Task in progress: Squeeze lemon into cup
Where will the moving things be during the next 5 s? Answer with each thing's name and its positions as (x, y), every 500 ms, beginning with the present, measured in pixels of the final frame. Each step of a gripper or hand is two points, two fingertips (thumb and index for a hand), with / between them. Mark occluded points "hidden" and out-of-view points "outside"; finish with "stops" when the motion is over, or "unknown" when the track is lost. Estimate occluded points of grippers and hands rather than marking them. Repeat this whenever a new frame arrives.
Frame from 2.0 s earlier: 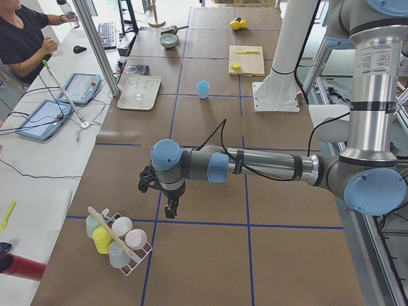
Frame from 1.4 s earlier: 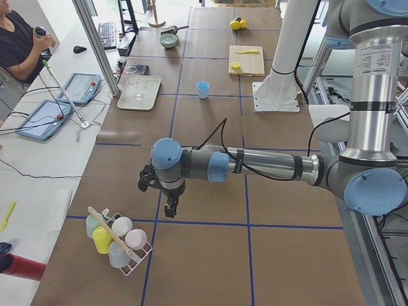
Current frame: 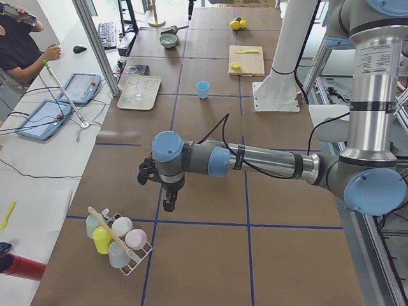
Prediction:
hand on the right: (19, 20)/(17, 9) (18, 13)/(15, 5) (16, 6)/(13, 2) (15, 2)/(11, 0) (15, 2)/(11, 0) (15, 2)/(11, 0) (19, 10)/(18, 5) (28, 22)/(31, 14) (44, 32)/(54, 29) (48, 30)/(58, 26) (60, 23)/(67, 18)
robot's right gripper: (191, 22)/(191, 17) (200, 27)/(201, 22) (209, 36)/(210, 31) (215, 42)/(216, 36) (223, 54)/(223, 48) (228, 59)/(228, 53) (230, 65)/(229, 58) (230, 65)/(230, 58) (232, 64)/(232, 58) (234, 67)/(233, 60) (234, 69)/(233, 62)

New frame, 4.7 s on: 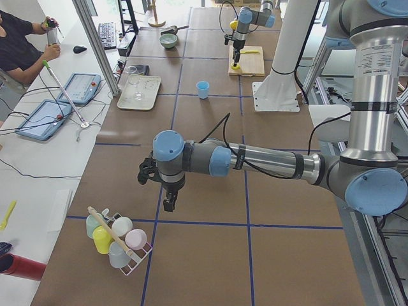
hand on the right: (48, 27)/(56, 22) (69, 20)/(75, 15) (89, 12)/(94, 8) (106, 6)/(111, 2) (109, 10)/(114, 6) (112, 13)/(117, 10) (70, 34)/(75, 32) outside outside outside outside

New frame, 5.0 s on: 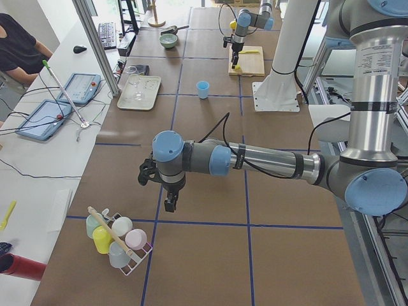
yellow lemon slice: (235, 65) (236, 65) (236, 66) (237, 65) (237, 64) (238, 61) (238, 58) (230, 56) (221, 58) (212, 70) (208, 77)
robot's right gripper: (233, 70)/(232, 64) (234, 70)/(233, 64) (234, 70)/(234, 65) (234, 70)/(233, 66) (234, 69)/(233, 65) (234, 67)/(233, 64) (234, 63)/(234, 60) (227, 60)/(227, 56) (216, 64)/(217, 60) (207, 76)/(208, 72) (203, 83)/(204, 79)

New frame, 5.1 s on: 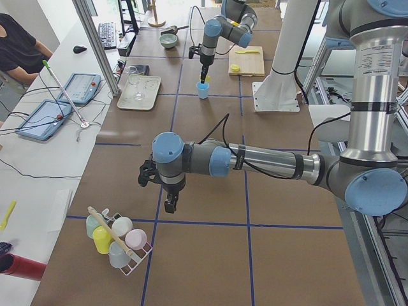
robot's left gripper: (173, 209)/(180, 187) (173, 209)/(180, 187) (173, 208)/(180, 186) (173, 208)/(180, 186) (172, 206)/(178, 184) (169, 188)/(176, 169) (170, 167)/(177, 150) (182, 168)/(188, 152) (193, 168)/(198, 152) stops
robot's right gripper: (203, 84)/(204, 80) (202, 86)/(203, 82) (201, 87)/(203, 82) (200, 87)/(203, 78) (199, 84)/(201, 75) (192, 65)/(194, 56) (189, 42)/(189, 34) (187, 22)/(187, 16) (190, 13)/(188, 7) stops

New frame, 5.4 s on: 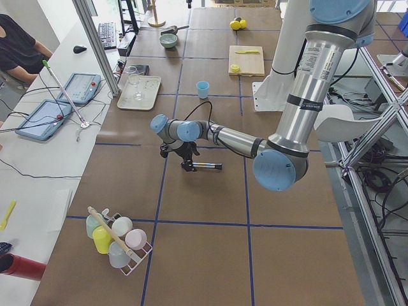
metal muddler with black tip: (201, 165) (201, 165) (201, 165) (201, 165) (201, 164) (200, 163) (191, 144) (180, 122) (170, 99) (178, 84) (187, 68)
robot's left gripper: (196, 171)/(198, 156) (195, 173)/(198, 158) (195, 173)/(198, 158) (197, 172)/(199, 158) (198, 172)/(200, 160) (199, 168)/(200, 163) (192, 158)/(193, 153) (175, 131)/(176, 127) (168, 101)/(169, 98) (180, 80)/(182, 77) (190, 64)/(191, 60)

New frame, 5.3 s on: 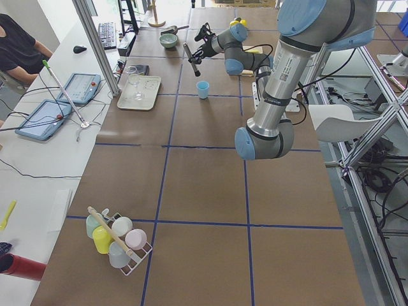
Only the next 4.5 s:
metal muddler with black tip: (192, 59) (194, 63) (196, 68) (198, 71) (199, 73) (200, 76) (200, 78) (200, 73) (197, 65) (193, 60)
robot's left gripper: (189, 62)/(191, 59) (188, 68)/(190, 64) (192, 69)/(194, 66) (195, 71)/(197, 67) (196, 74)/(198, 70) (198, 78)/(199, 75) (197, 80)/(199, 77) (197, 74)/(199, 71) (195, 65)/(197, 61) (187, 67)/(189, 64)

